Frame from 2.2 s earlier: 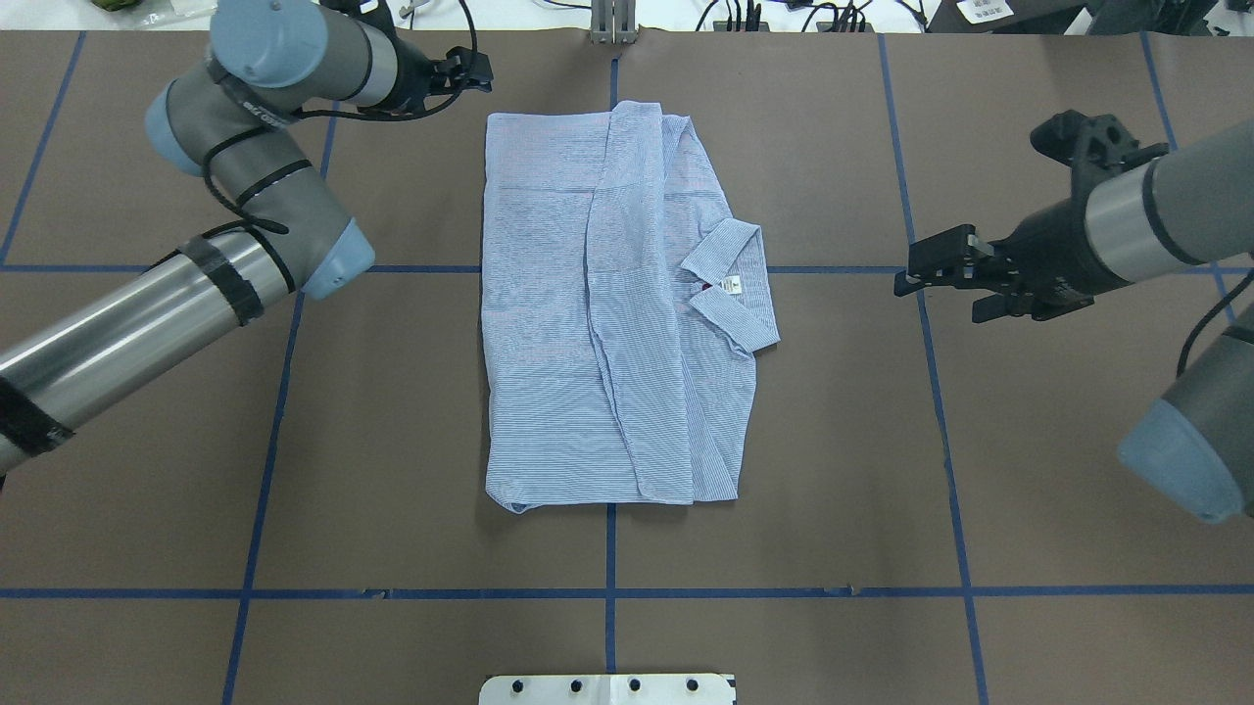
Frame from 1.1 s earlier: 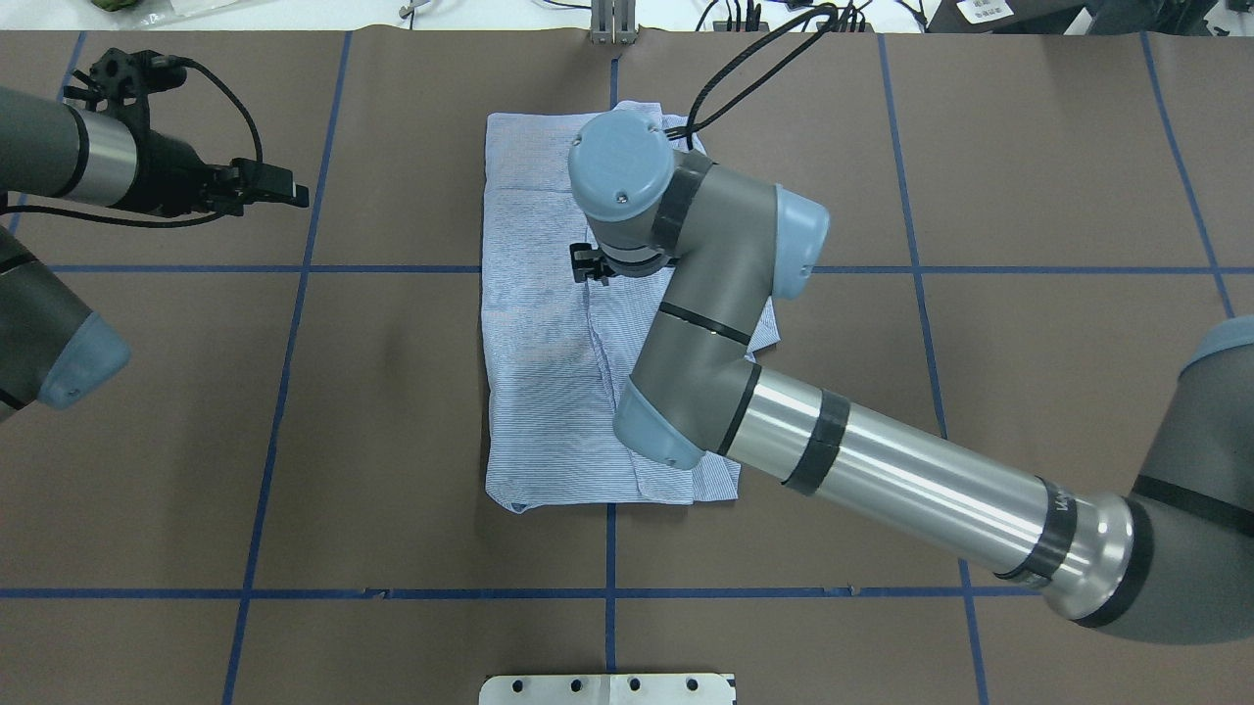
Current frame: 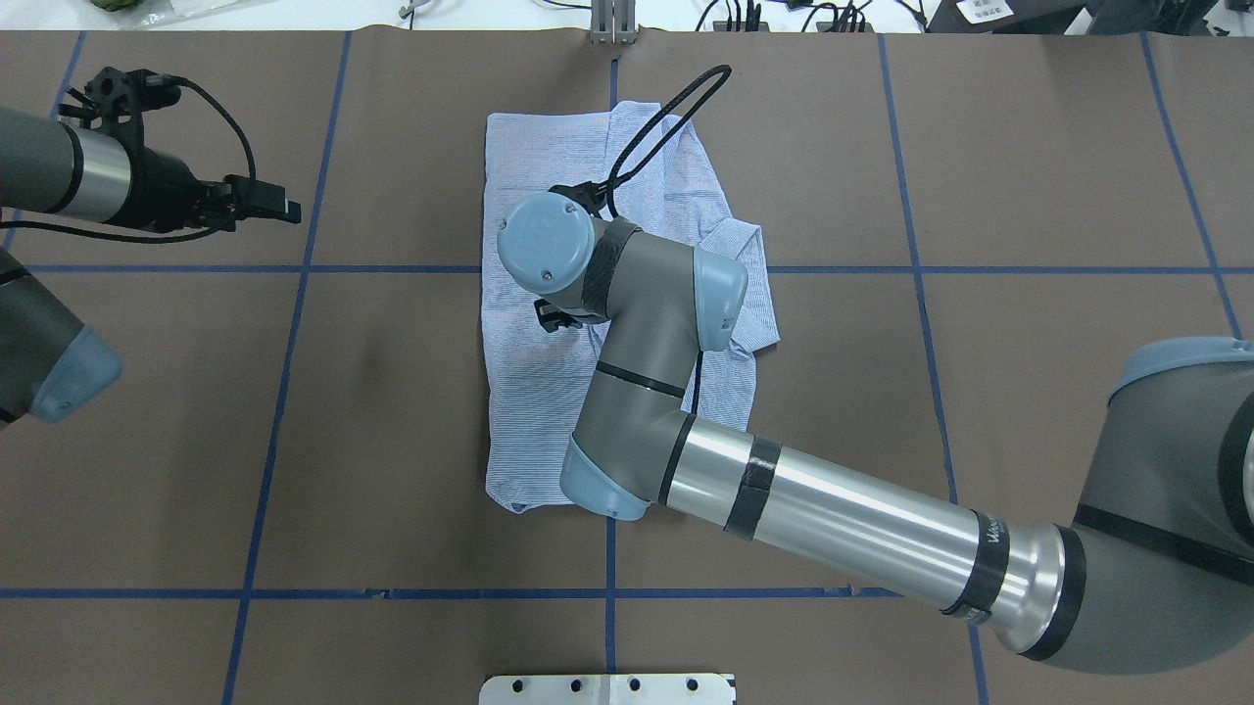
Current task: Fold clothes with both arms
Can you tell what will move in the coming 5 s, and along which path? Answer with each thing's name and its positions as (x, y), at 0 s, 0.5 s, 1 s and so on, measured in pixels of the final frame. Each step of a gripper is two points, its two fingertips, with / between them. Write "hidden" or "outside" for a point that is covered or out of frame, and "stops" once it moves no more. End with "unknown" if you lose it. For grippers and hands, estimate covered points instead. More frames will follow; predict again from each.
robot's left gripper: (238, 222)/(299, 215) (239, 225)/(299, 218) (237, 229)/(297, 221) (238, 229)/(298, 222) (242, 226)/(302, 219) (246, 223)/(306, 216) (256, 215)/(316, 207) (263, 209)/(323, 201) (268, 205)/(328, 197) (275, 199)/(335, 190) (315, 219)/(374, 204)
robot's right gripper: (582, 320)/(647, 298) (583, 310)/(642, 288) (582, 311)/(629, 293) (585, 312)/(620, 299) (601, 303)/(602, 303) (613, 276)/(614, 276) (696, 276)/(697, 275) (750, 283)/(751, 283) (762, 295)/(793, 287) (739, 295)/(808, 277) (752, 303)/(824, 288)

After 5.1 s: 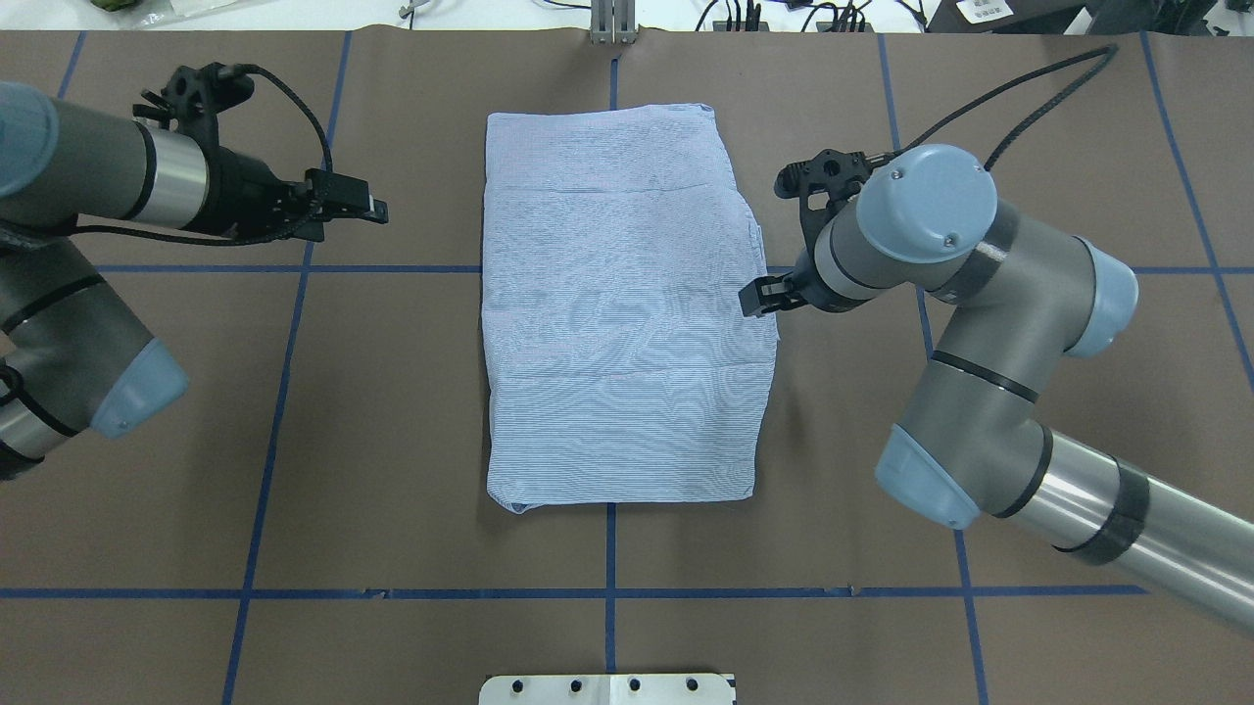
robot's left gripper: (328, 233)/(387, 217) (413, 335)/(471, 307) (488, 417)/(550, 389) (491, 440)/(553, 414) (486, 460)/(548, 436) (489, 475)/(550, 453) (491, 480)/(544, 461) (511, 477)/(515, 475) stops
robot's right gripper: (760, 308)/(833, 293) (794, 320)/(869, 310) (820, 344)/(896, 336) (819, 348)/(897, 342) (816, 349)/(894, 344) (814, 349)/(892, 345) (810, 346)/(888, 342) stops

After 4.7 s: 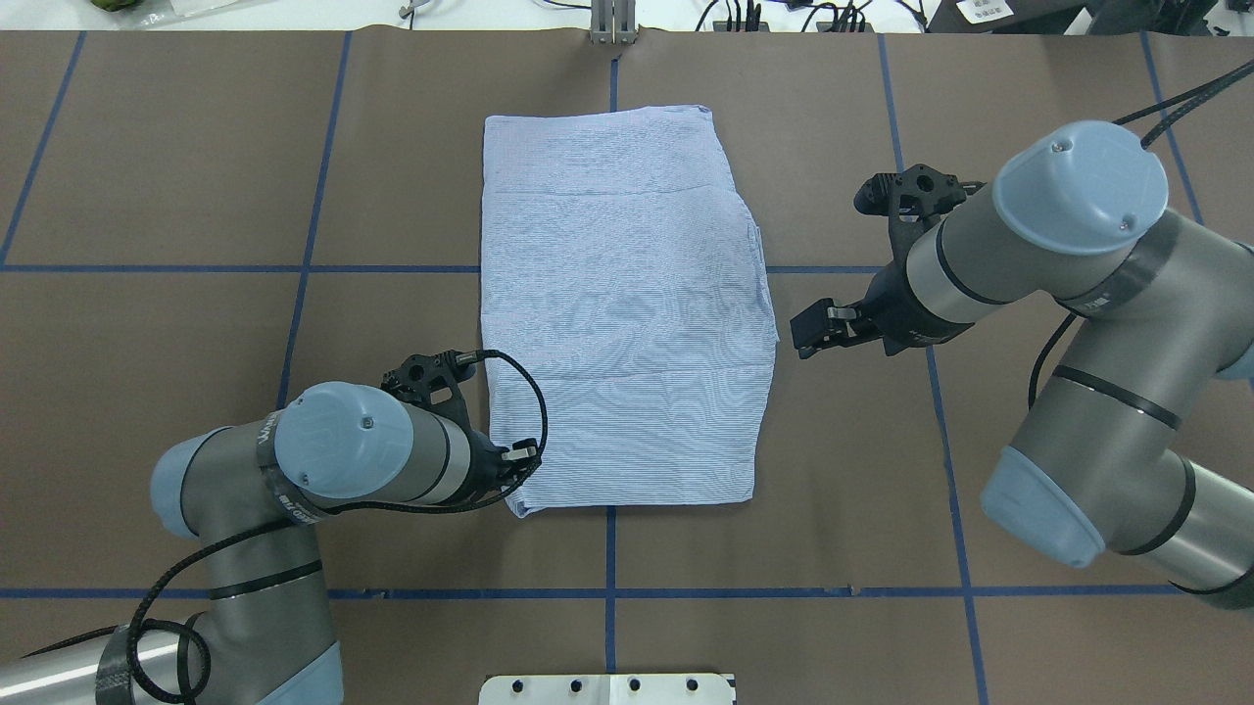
robot's right gripper: (803, 350)/(882, 347) (803, 352)/(881, 349) (790, 366)/(869, 367) (715, 425)/(794, 439) (670, 435)/(741, 468) (683, 436)/(749, 475) (685, 448)/(751, 488) (683, 462)/(749, 500) (690, 468)/(755, 505) (690, 473)/(756, 510) (692, 489)/(757, 525)

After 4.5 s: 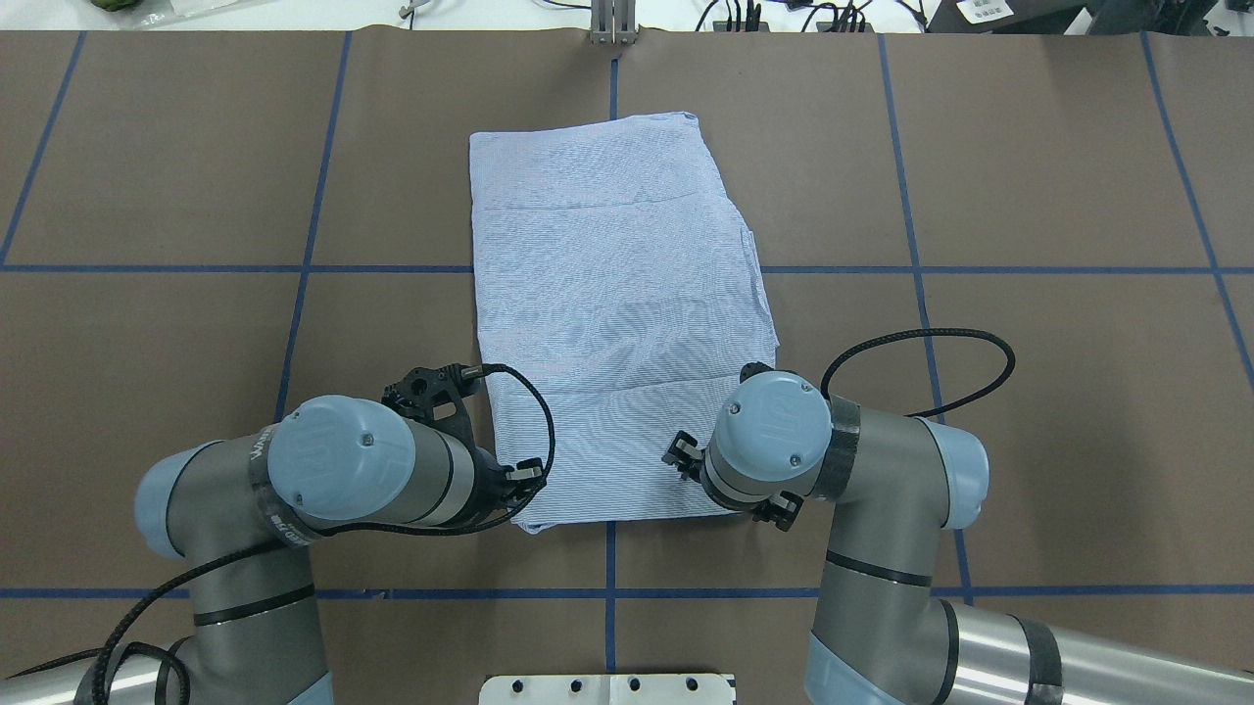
light blue striped shirt: (615, 325) (615, 326) (615, 327) (615, 327) (615, 325) (619, 358) (624, 396) (620, 441) (608, 473) (603, 446) (600, 419)
robot's left gripper: (516, 498)/(517, 497) (515, 498)/(517, 497) (516, 497)/(517, 497) (516, 497)/(517, 497) (518, 497)/(519, 497) (528, 498)/(529, 497) (541, 536)/(542, 536) (537, 629)/(539, 628) (523, 657)/(524, 656) (513, 620)/(514, 620) (492, 529)/(493, 529)
robot's right gripper: (690, 473)/(756, 511) (692, 490)/(756, 525) (695, 492)/(753, 524) (717, 497)/(729, 504) (721, 487)/(725, 489) (740, 494)/(744, 496) (739, 538)/(743, 540) (726, 579)/(731, 581) (729, 563)/(734, 565) (722, 496)/(727, 498) (706, 427)/(711, 429)

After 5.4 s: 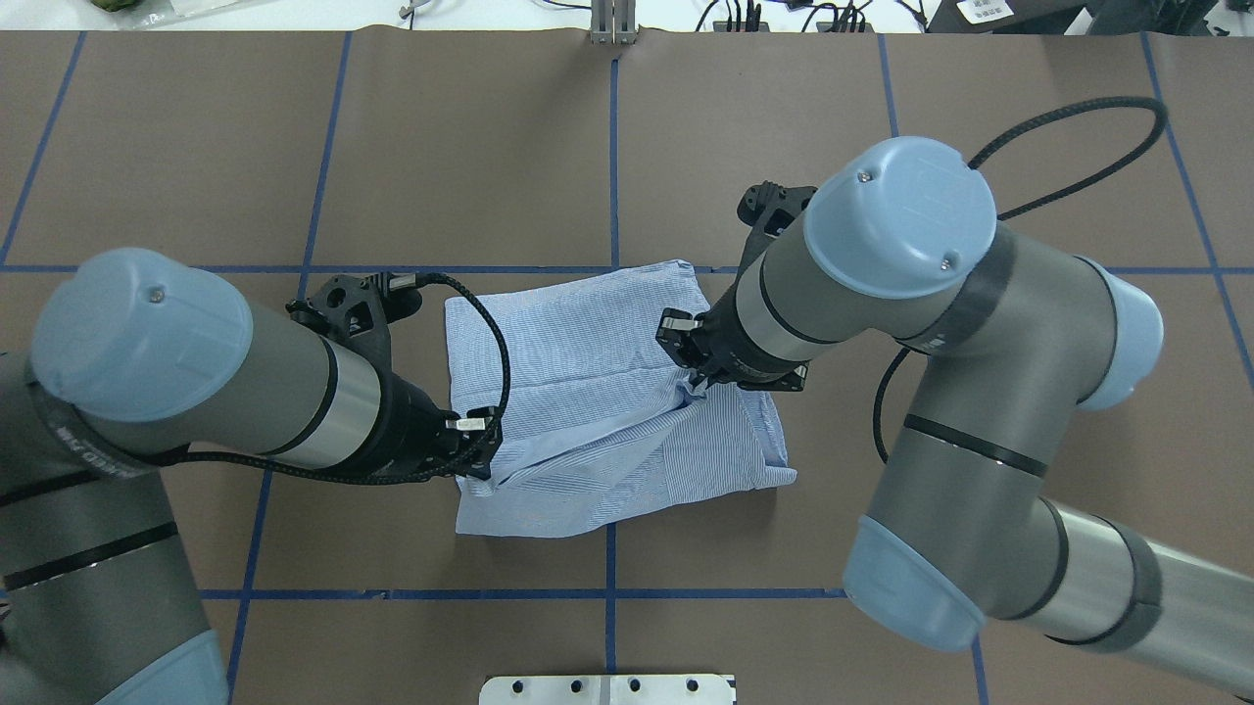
light blue striped shirt: (604, 407) (598, 400) (594, 388) (592, 380) (591, 375) (588, 364) stops
robot's left gripper: (484, 468)/(485, 467) (482, 384)/(483, 384) (475, 331)/(476, 331) (477, 314)/(478, 314) (477, 312)/(478, 311) (454, 292)/(465, 288) (419, 292)/(476, 273) (426, 295)/(487, 274) (488, 317)/(501, 312) (497, 323)/(497, 323) (504, 301)/(504, 301)
robot's right gripper: (697, 378)/(701, 379) (666, 318)/(671, 319) (643, 285)/(647, 286) (656, 282)/(660, 283) (652, 278)/(659, 280) (630, 245)/(694, 266) (624, 237)/(695, 261) (626, 237)/(698, 260) (629, 239)/(701, 261) stops

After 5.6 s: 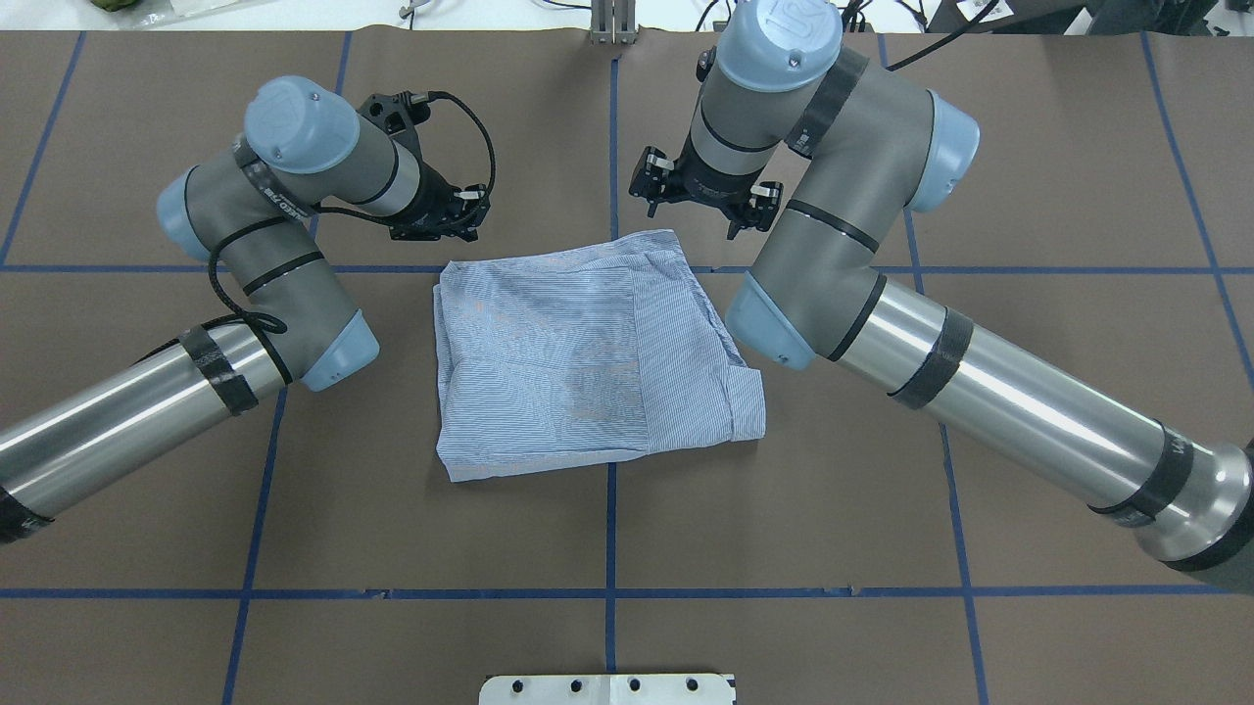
robot's left gripper: (472, 233)/(472, 233) (428, 172)/(430, 172) (231, 104)/(291, 99) (11, 71)/(83, 86) outside outside outside outside outside stops
robot's right gripper: (657, 212)/(729, 231) (783, 183)/(858, 192) (961, 149)/(1047, 138) (1168, 160)/outside (1218, 199)/outside outside outside outside outside outside outside

